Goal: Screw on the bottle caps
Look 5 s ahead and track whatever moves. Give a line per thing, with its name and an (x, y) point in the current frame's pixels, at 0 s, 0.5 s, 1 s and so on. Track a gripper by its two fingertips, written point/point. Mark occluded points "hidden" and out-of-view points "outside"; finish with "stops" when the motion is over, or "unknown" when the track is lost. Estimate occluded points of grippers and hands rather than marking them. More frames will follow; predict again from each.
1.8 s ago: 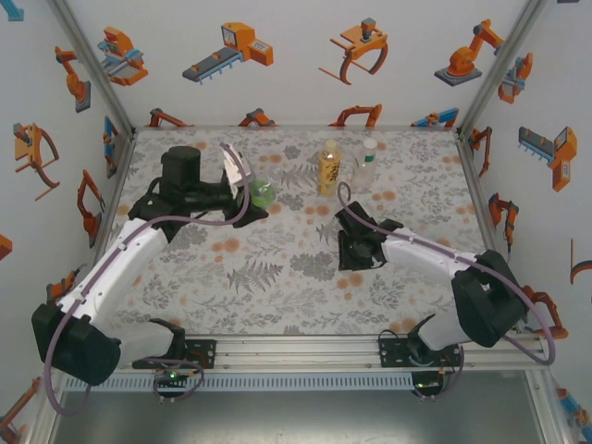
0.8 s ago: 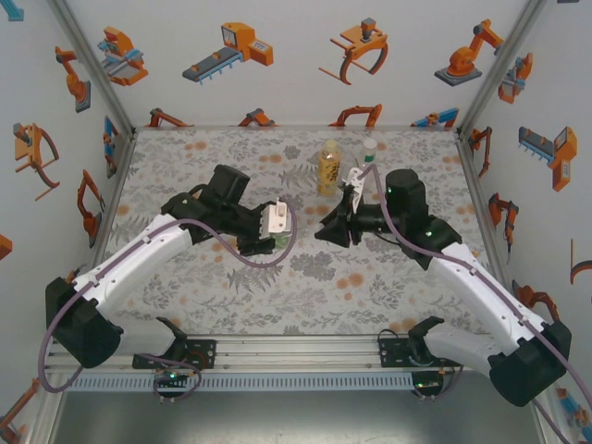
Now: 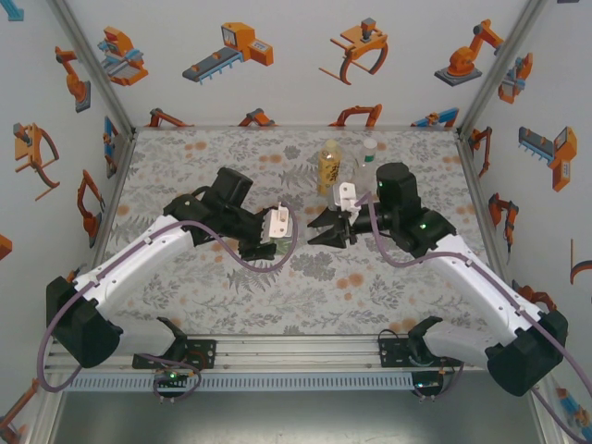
clear bottle with green label: (284, 241) (284, 241) (284, 241) (284, 242) (284, 244) (281, 245) (278, 243) (276, 238) (276, 232) (277, 227) (278, 225)
translucent bottle cap: (313, 234) (312, 236) (311, 237) (310, 238) (309, 240) (307, 240) (303, 237) (301, 230) hidden hidden hidden
robot's left gripper: (287, 235)/(285, 254) (287, 236)/(285, 255) (286, 237)/(285, 256) (288, 238)/(286, 257) (287, 241)/(285, 259) (288, 241)/(285, 260) (283, 239)/(281, 258) (281, 228)/(281, 247) (279, 213)/(283, 233) (275, 219)/(280, 237) (276, 218)/(281, 236)
robot's right gripper: (306, 235)/(305, 221) (305, 239)/(303, 225) (302, 240)/(301, 226) (301, 242)/(300, 228) (300, 246)/(298, 231) (301, 248)/(298, 233) (294, 239)/(293, 225) (297, 220)/(300, 209) (304, 193)/(310, 193) (305, 198)/(310, 205) (301, 201)/(309, 210)

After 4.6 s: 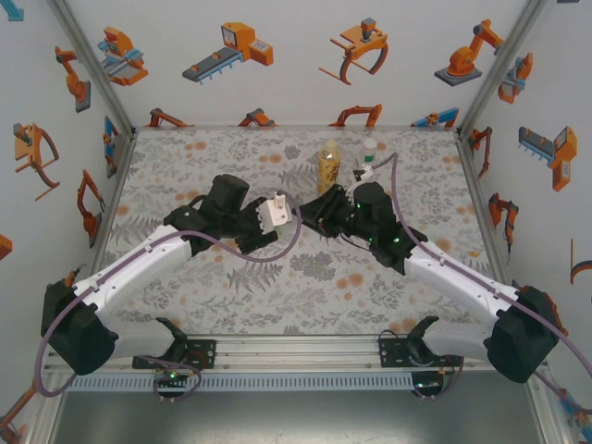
clear bottle with green label: (277, 226) (278, 225) (280, 231) (283, 237) (289, 241) (290, 242) (289, 241) (285, 237) (282, 233) (282, 230) (286, 230)
robot's left gripper: (275, 219)/(279, 237) (279, 215)/(284, 233) (284, 214)/(288, 233) (294, 228)/(294, 247) (297, 237)/(295, 256) (297, 238)/(294, 257) (297, 238)/(294, 257) (296, 239)/(293, 258) (290, 228)/(291, 247) (284, 222)/(287, 241) (289, 221)/(292, 240)
robot's right gripper: (304, 199)/(309, 206) (300, 202)/(311, 212) (314, 202)/(328, 201) (314, 240)/(319, 215) (310, 241)/(311, 220) (309, 242)/(309, 222) (308, 242)/(309, 222) (307, 238)/(308, 224) (311, 210)/(317, 207) (311, 206)/(316, 211) (315, 202)/(326, 210)

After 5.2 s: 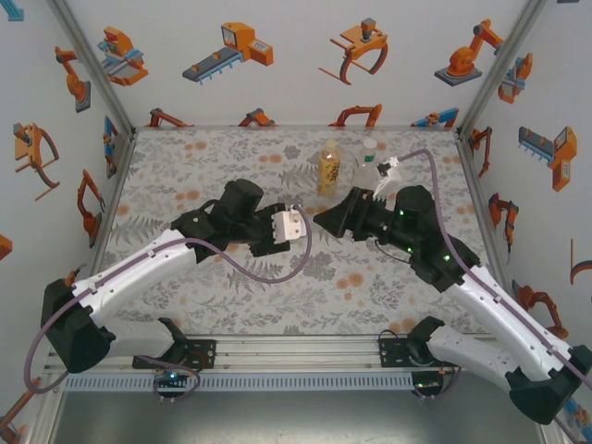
clear bottle with green label: (288, 230) (297, 238) (298, 254) (295, 258) (295, 259) (295, 259) (295, 258) (291, 252) (281, 232) (279, 221) (281, 218)
translucent bottle cap: (314, 220) (318, 232) (320, 249) (317, 253) (317, 253) (317, 253) (317, 253) (315, 251) hidden hidden hidden
robot's left gripper: (292, 223)/(294, 243) (302, 236)/(299, 254) (301, 257)/(294, 272) (300, 261)/(293, 275) (300, 262)/(292, 277) (300, 262)/(292, 277) (300, 262)/(292, 277) (296, 253)/(290, 270) (289, 223)/(290, 242) (277, 212)/(283, 230) (281, 214)/(286, 232)
robot's right gripper: (325, 200)/(339, 201) (325, 246)/(332, 223) (321, 257)/(320, 232) (317, 259)/(315, 239) (314, 258)/(311, 242) (314, 260)/(311, 240) (313, 257)/(310, 242) (308, 247)/(307, 233) (305, 204)/(312, 199) (305, 189)/(311, 195) (307, 190)/(314, 197)

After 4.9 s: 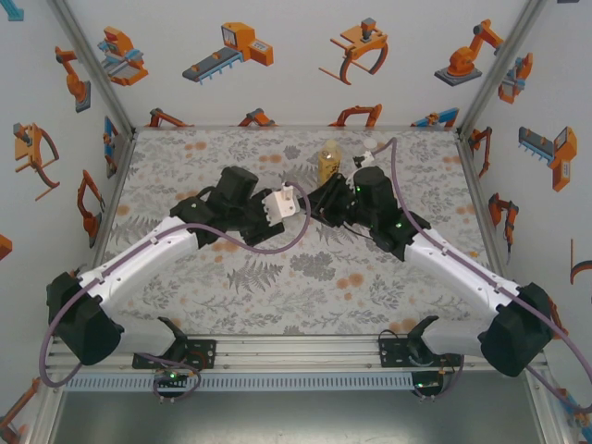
clear bottle with green label: (278, 215) (291, 233) (291, 253) (291, 256) (290, 258) (287, 257) (281, 252) (279, 234) (278, 217) (287, 210) (292, 191)
translucent bottle cap: hidden (312, 223) (313, 247) (313, 250) (312, 251) (309, 250) (302, 245) (299, 222) (297, 199) hidden hidden
robot's left gripper: (278, 211)/(284, 229) (296, 231)/(295, 248) (297, 256)/(290, 270) (297, 259)/(289, 273) (297, 259)/(289, 274) (296, 260)/(287, 274) (290, 253)/(283, 270) (287, 228)/(286, 247) (283, 207)/(288, 230) (280, 193)/(290, 227) (278, 191)/(289, 225)
robot's right gripper: (306, 189)/(312, 196) (314, 196)/(327, 190) (321, 253)/(320, 226) (315, 254)/(311, 232) (311, 255)/(306, 236) (308, 254)/(305, 239) (301, 252)/(299, 236) (296, 219)/(299, 205) (300, 187)/(308, 182) (296, 183)/(306, 178) (287, 158)/(297, 153)

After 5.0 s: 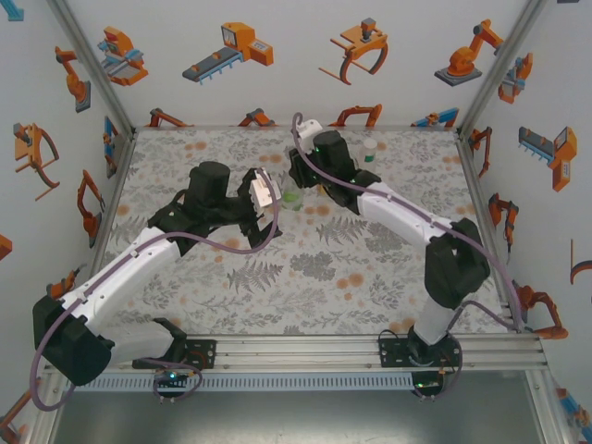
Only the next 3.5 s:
clear bottle with green label: (292, 191) (290, 178) stops
robot's left gripper: (278, 191)/(289, 225) (278, 190)/(289, 223) (279, 191)/(290, 224) (269, 184)/(283, 216) (249, 174)/(270, 203) (226, 185)/(254, 202) (181, 202)/(213, 207) (171, 206)/(202, 206)
robot's right gripper: (288, 159)/(297, 154) (279, 148)/(288, 142) (276, 148)/(287, 142) (274, 148)/(292, 136) (307, 172)/(336, 156) (368, 198)/(400, 190) (404, 206)/(436, 209) (401, 211)/(431, 216)

